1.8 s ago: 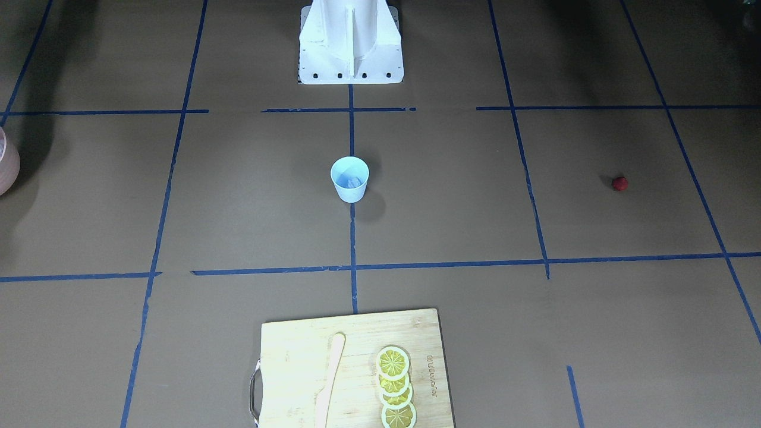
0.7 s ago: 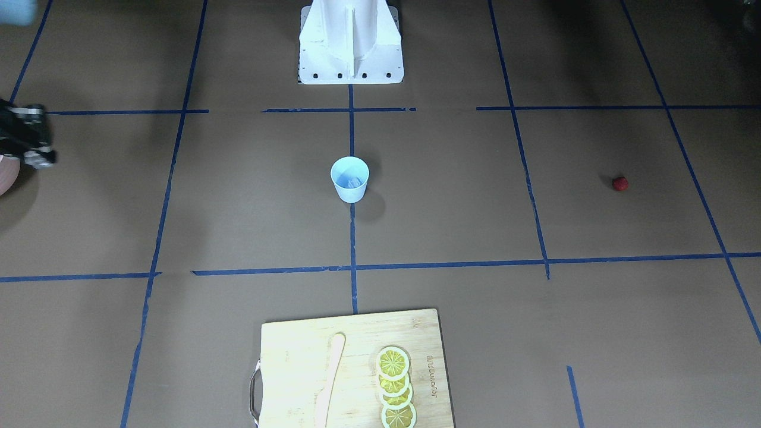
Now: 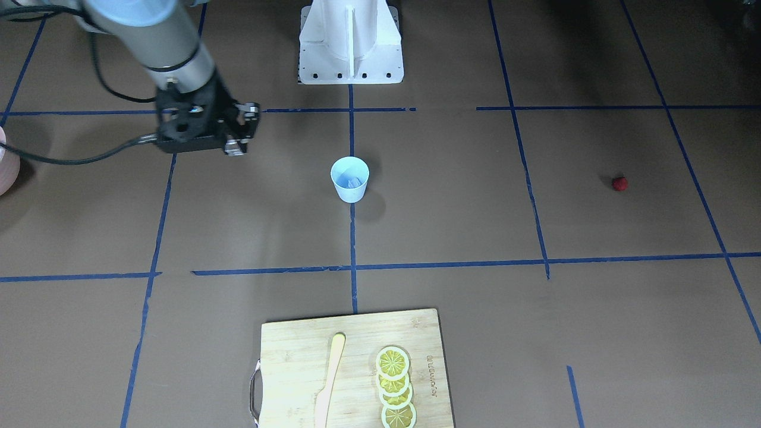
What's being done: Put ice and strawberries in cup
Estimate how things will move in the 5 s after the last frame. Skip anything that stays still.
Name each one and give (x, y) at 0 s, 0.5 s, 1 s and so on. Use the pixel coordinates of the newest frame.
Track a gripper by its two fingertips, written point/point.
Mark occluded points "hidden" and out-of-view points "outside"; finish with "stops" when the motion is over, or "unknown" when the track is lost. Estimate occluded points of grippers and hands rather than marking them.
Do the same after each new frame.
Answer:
clear ice cube: (234, 147) (299, 155) (342, 164) (346, 174) (350, 183) stops
robot's left gripper: outside outside outside outside outside outside outside/(758, 133) (743, 134)/(701, 137) (691, 142)/(652, 147) (652, 159)/(615, 164) (638, 172)/(602, 176)
robot's right gripper: (245, 149)/(231, 151) (322, 155)/(309, 157) (358, 162)/(346, 163) (360, 166)/(349, 167) (359, 167)/(347, 168) (368, 159)/(326, 163) (314, 152)/(265, 157) (223, 172)/(168, 180) (105, 189)/(41, 202) (29, 186)/outside outside

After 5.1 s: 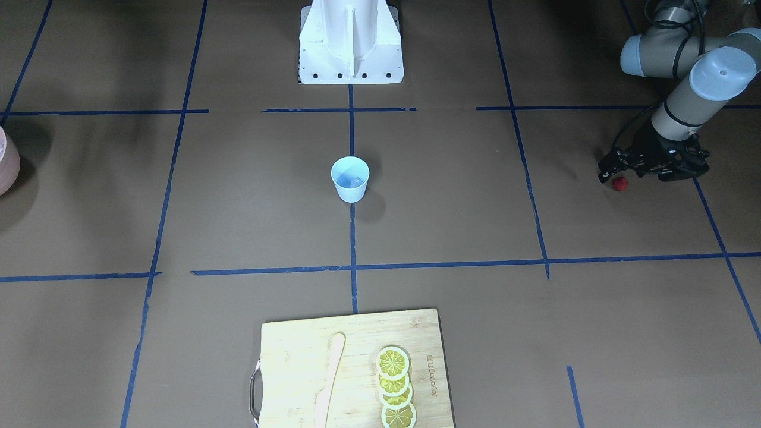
red strawberry: (620, 183) (620, 183) (620, 183) (620, 183) (620, 183) (620, 183) (622, 184) (626, 179) (618, 172) (563, 163) (496, 152)
robot's left gripper: (637, 174)/(602, 179) (636, 179)/(602, 183) (634, 180)/(604, 184) (632, 181)/(605, 185) (631, 182)/(607, 185) (629, 182)/(610, 185) (629, 184)/(612, 187) (628, 185)/(617, 187) (628, 170)/(616, 172) (572, 163)/(559, 166) (504, 151)/(491, 154)

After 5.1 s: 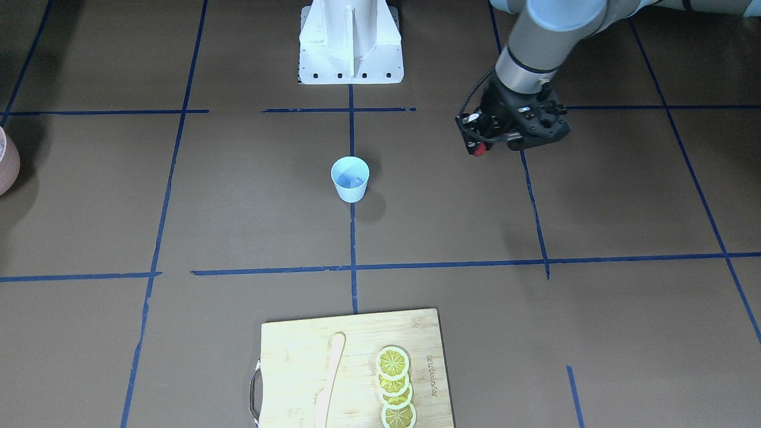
red strawberry: (478, 149) (437, 147) (401, 148) (378, 155) (357, 162) (351, 171) (346, 180) stops
robot's left gripper: (488, 148)/(475, 151) (436, 146)/(422, 149) (398, 145)/(385, 148) (376, 164)/(362, 166) (363, 163)/(350, 165) (357, 165)/(344, 167) (369, 163)/(331, 165) (386, 168)/(343, 171) (443, 171)/(399, 174) (553, 187)/(504, 187) (702, 195)/(646, 190)

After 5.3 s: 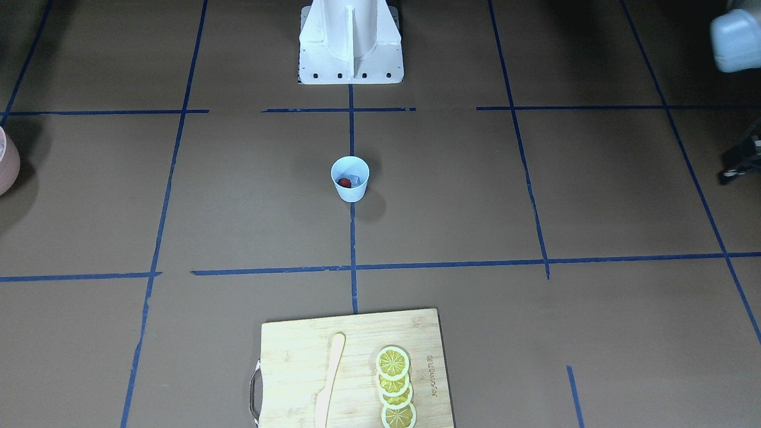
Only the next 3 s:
robot's left gripper: outside/(722, 181) outside outside outside stops

